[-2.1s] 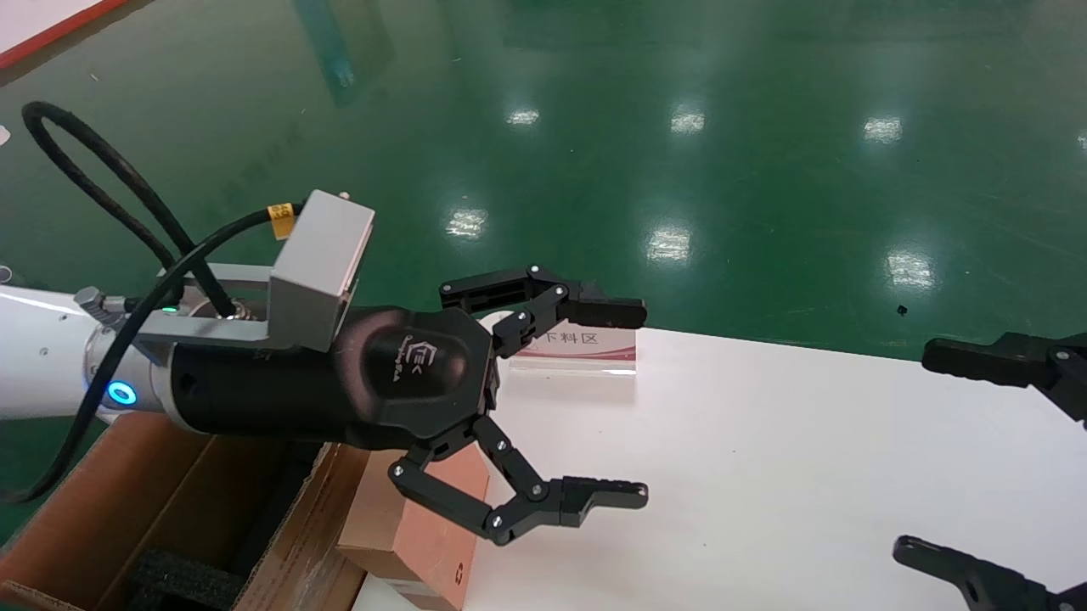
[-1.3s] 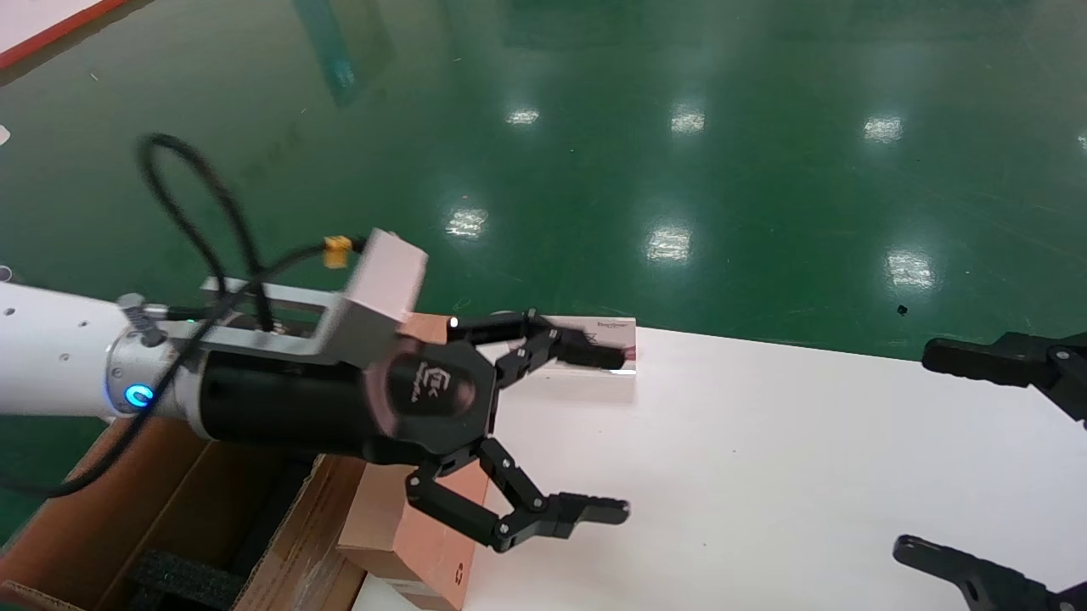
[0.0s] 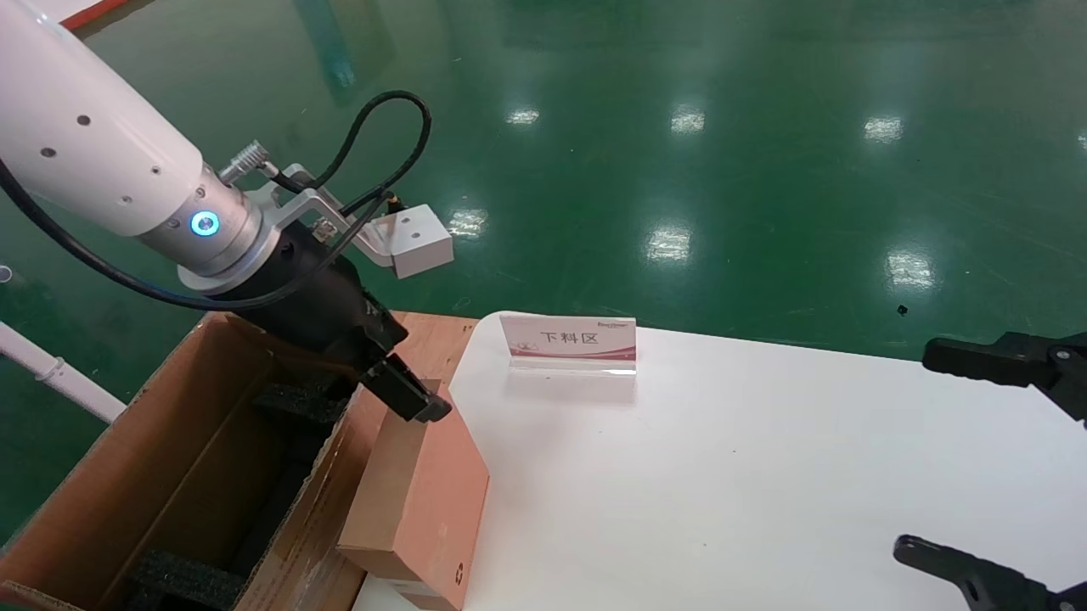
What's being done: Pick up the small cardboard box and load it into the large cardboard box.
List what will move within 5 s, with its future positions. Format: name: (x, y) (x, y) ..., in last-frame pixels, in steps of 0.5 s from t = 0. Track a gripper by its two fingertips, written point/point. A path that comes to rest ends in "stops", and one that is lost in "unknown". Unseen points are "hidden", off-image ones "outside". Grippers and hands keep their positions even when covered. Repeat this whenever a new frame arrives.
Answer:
small cardboard box: (418, 497) (418, 497) (418, 497) (418, 497) (418, 497) (418, 497) (418, 497) (417, 497) (415, 496) (416, 490) (412, 452)
robot's left gripper: (454, 424)/(429, 358) (421, 476)/(391, 411) (415, 513)/(383, 446) (418, 512)/(385, 445) (408, 507)/(374, 440) (407, 516)/(373, 448) (424, 522)/(391, 460) (439, 534)/(407, 474) (444, 532)/(413, 473) (442, 532)/(414, 479) (439, 521)/(422, 489)
robot's right gripper: (1039, 577)/(1054, 390) (1039, 577)/(1054, 390) (1039, 577)/(1054, 390) (1039, 577)/(1054, 389) (1040, 576)/(1055, 389) (1040, 576)/(1055, 389) (1040, 576)/(1055, 389) (1040, 575)/(1055, 389) (1040, 575)/(1055, 388) (1033, 566)/(1048, 392) (1010, 528)/(1023, 410)

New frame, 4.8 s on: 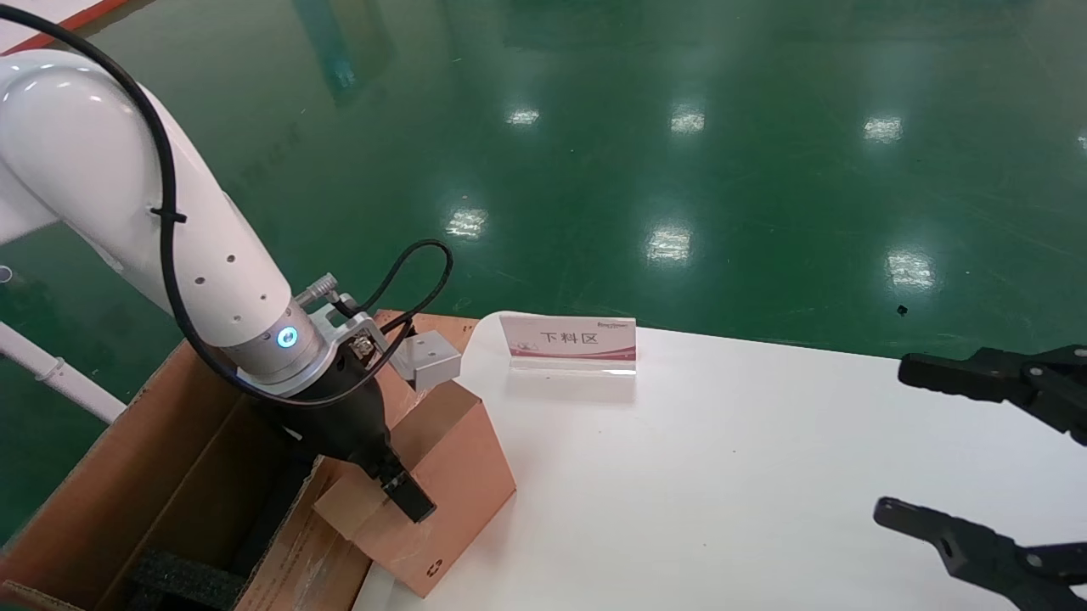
small cardboard box: (418, 485) (404, 401) (391, 317) (241, 307) (173, 397) (165, 455) (162, 466) (161, 459) (163, 451) stops
robot's left gripper: (440, 528)/(418, 487) (440, 488)/(428, 467) (398, 361)/(386, 342) (275, 349)/(260, 331) (214, 426)/(197, 411) (203, 470)/(185, 459) (198, 477)/(181, 468) (193, 468)/(176, 459) (193, 455)/(178, 445) stops
robot's right gripper: (1020, 546)/(1034, 400) (999, 499)/(1008, 428) (995, 469)/(998, 451) (995, 465)/(997, 456) (995, 471)/(998, 450) (1001, 504)/(1010, 424) (1023, 551)/(1038, 398) (1039, 573)/(1054, 389) stops

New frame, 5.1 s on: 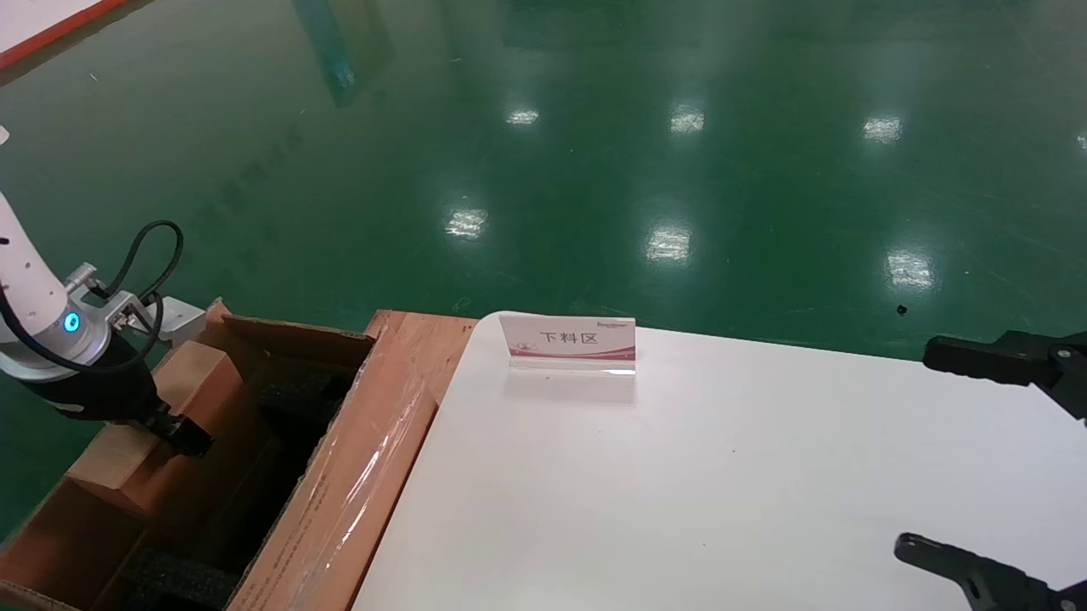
small cardboard box: (172, 450) (170, 458) (192, 465) (214, 472) (241, 513) stops
robot's left gripper: (198, 456)/(182, 447) (197, 466)/(180, 458) (197, 469)/(178, 460) (206, 468)/(174, 452) (271, 420)/(231, 387) (356, 373)/(318, 326) (428, 392)/(398, 338) (542, 448)/(523, 378) (636, 500)/(628, 403) (673, 523)/(677, 384) (646, 518)/(655, 352)

